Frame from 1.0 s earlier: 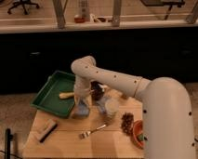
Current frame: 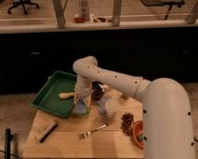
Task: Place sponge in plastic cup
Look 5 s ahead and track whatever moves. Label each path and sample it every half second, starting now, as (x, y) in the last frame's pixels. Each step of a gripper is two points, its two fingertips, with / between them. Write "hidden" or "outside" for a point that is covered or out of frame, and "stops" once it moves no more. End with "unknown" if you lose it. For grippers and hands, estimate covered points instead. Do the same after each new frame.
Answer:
robot gripper: (76, 104)/(88, 109) (74, 102)/(90, 107) (71, 100)/(92, 106) (70, 98)/(93, 104) (69, 97)/(93, 103) (69, 95)/(93, 102) stops

